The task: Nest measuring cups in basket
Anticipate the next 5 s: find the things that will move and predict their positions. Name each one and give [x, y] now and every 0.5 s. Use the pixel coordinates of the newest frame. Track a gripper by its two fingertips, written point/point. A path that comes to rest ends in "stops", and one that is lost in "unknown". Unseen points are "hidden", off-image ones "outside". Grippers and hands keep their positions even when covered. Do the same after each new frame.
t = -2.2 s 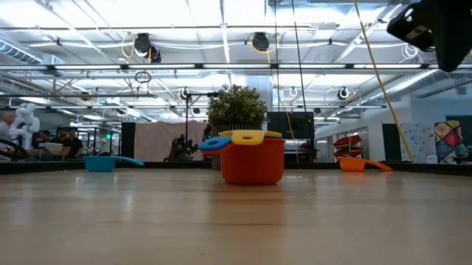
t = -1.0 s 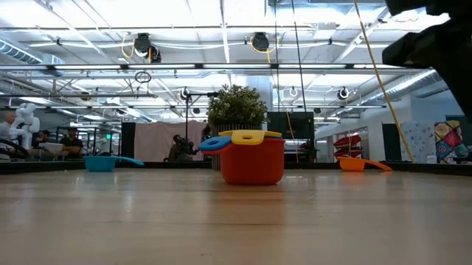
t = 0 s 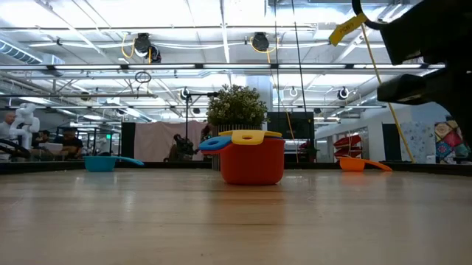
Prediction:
green measuring cup: hidden hidden [391, 119] [347, 82] [298, 70] [272, 93] [258, 111] [251, 127] [247, 138] stops
robot's right gripper: outside [452, 176]/[447, 176] [343, 105]/[340, 105] [316, 77]/[314, 77] [279, 64]/[278, 64] [258, 77]/[258, 78] [250, 103]/[250, 103] [245, 123]/[245, 123] [241, 119]/[240, 120] [276, 87]/[277, 84] [299, 96]/[301, 93]

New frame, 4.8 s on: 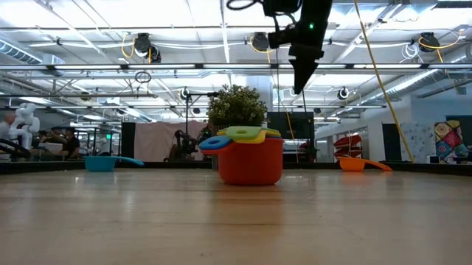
orange measuring cup: [359, 164] [359, 164] [359, 164] [359, 164] [359, 164] [359, 164] [359, 164] [360, 164] [367, 165] [342, 161] [288, 140]
robot's right gripper: [295, 93]/[297, 90] [314, 101]/[315, 98] [335, 114]/[336, 111] [356, 135]/[355, 131] [356, 148]/[356, 144] [348, 148]/[349, 144] [345, 148]/[348, 145] [352, 161]/[355, 158] [356, 165]/[357, 164] [333, 163]/[333, 163] [276, 117]/[276, 117]

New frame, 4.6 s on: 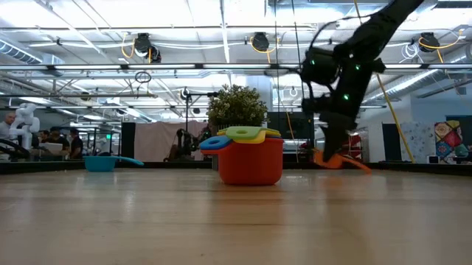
orange measuring cup: [335, 160] [276, 135] [218, 109] [180, 91] [168, 81] [147, 56] [140, 19] [136, 2] hidden hidden hidden
robot's left gripper: outside outside outside outside outside [124, 12]/[122, 3] [128, 18]/[125, 9] [130, 12]/outside [134, 13]/outside outside outside
robot's right gripper: [321, 158]/[321, 158] [263, 105]/[263, 105] [196, 101]/[196, 101] [164, 80]/[164, 80] [154, 69]/[154, 69] [136, 47]/[136, 47] outside outside outside outside outside

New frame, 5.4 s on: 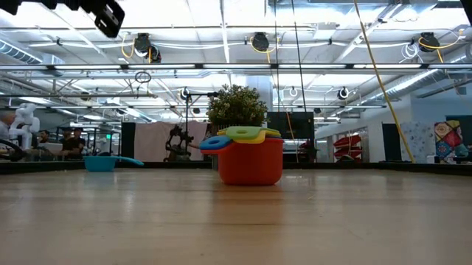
orange measuring cup: hidden hidden [133, 9] [125, 33] [97, 77] [83, 114] [83, 124] [75, 139] [80, 140] [89, 140] [94, 146]
robot's left gripper: outside [137, 25]/[137, 24] [136, 39]/[135, 38] [117, 71]/[117, 71] [71, 99]/[71, 99] [48, 116]/[48, 116] [44, 119]/[44, 119] [35, 130]/[35, 131] [40, 130]/[40, 131] [54, 131]/[54, 132] [59, 142]/[59, 144]

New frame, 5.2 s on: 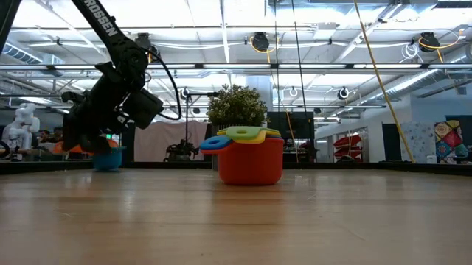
orange measuring cup: [96, 149] [98, 160] [101, 161] [101, 161] [101, 161] [101, 161] [101, 161] [102, 161] [110, 161] [111, 161] [115, 160]
teal measuring cup: [108, 159] [103, 163] [103, 163] [103, 163] [103, 163] [103, 163] [103, 163] [108, 164] [122, 164] [122, 164] [126, 160]
robot's left gripper: [61, 147]/[62, 149] [60, 143]/[63, 154] [61, 143]/[64, 154] [93, 133]/[93, 142] [136, 130]/[140, 136] [107, 127]/[111, 134] [83, 148]/[88, 155] [83, 154]/[88, 161] [82, 149]/[88, 154] [99, 144]/[102, 149] [115, 148]/[118, 152]

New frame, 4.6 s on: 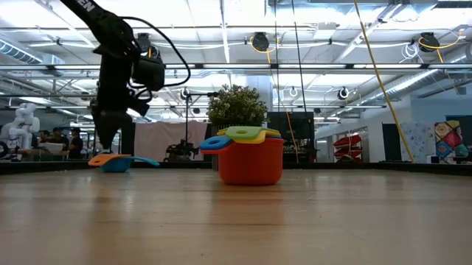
orange measuring cup: [111, 161] [116, 159] [120, 158] [122, 158] [118, 159] [111, 161] [107, 161] [108, 160] [116, 163] [116, 163] [125, 163]
teal measuring cup: [122, 164] [127, 159] [130, 155] [132, 155] [133, 159] [133, 165] [131, 163] [130, 160] [139, 168] [139, 168] [142, 167]
robot's left gripper: [104, 144]/[106, 149] [111, 152]/[114, 156] [114, 163]/[117, 167] [120, 165]/[122, 168] [118, 167]/[117, 170] [132, 150]/[131, 150] [137, 148]/[136, 147] [137, 155]/[136, 155] [126, 130]/[124, 130] [60, 153]/[52, 155] [98, 136]/[89, 125]

